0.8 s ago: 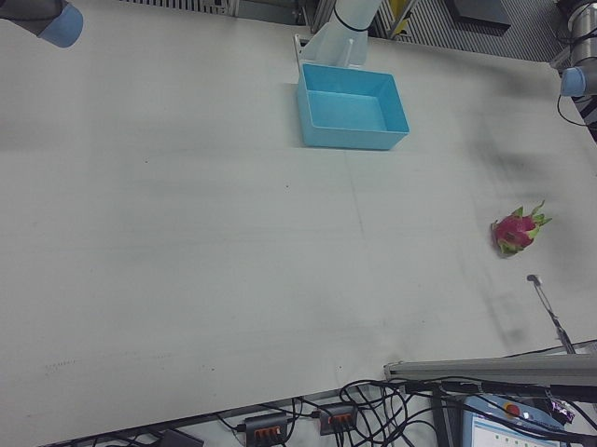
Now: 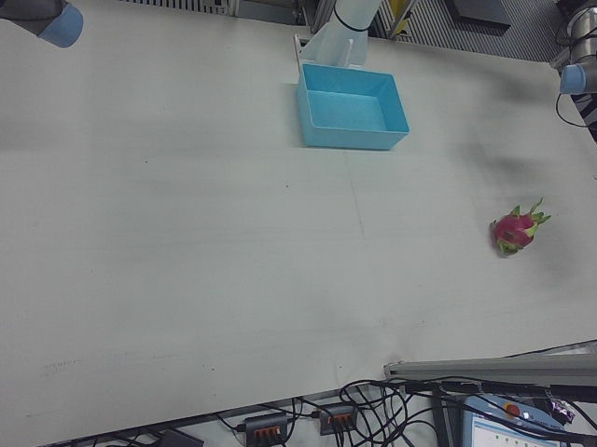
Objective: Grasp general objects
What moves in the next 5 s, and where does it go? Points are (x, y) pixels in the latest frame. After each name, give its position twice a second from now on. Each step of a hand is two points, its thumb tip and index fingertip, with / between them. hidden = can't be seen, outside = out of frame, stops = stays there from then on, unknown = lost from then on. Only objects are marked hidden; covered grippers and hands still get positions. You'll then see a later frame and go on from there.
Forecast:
pink dragon fruit: (516, 230) (515, 230) (515, 231) (514, 231) (513, 231) (514, 231) (512, 231) (509, 231) (509, 231) (498, 222) (486, 212)
five-fingered robot hand: outside outside (529, 199)/(522, 251) (524, 199)/(517, 251) (519, 199)/(510, 251) (519, 200)/(511, 251) (516, 201)/(508, 252) (510, 203)/(501, 252) (510, 204)/(502, 250) (502, 196)/(493, 234) (492, 188)/(483, 216)

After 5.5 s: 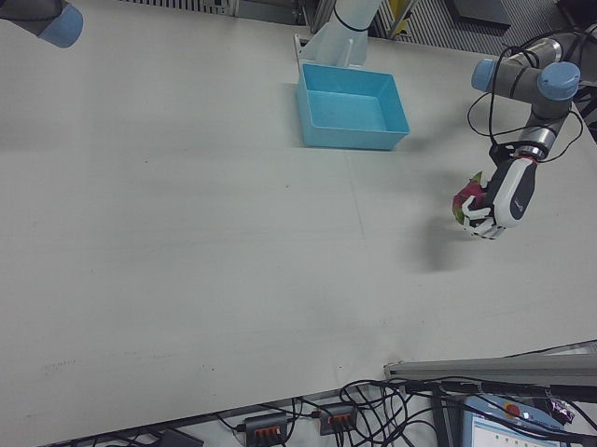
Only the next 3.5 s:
pink dragon fruit: (473, 202) (439, 161) (406, 121) (378, 88) (373, 84) (367, 80) (359, 91) (351, 102)
five-fingered robot hand: (482, 180)/(472, 197) (444, 139)/(429, 152) (406, 98)/(386, 107) (378, 65)/(352, 71) (385, 56)/(352, 67) (392, 46)/(352, 64) (422, 74)/(384, 101) (451, 103)/(416, 139)

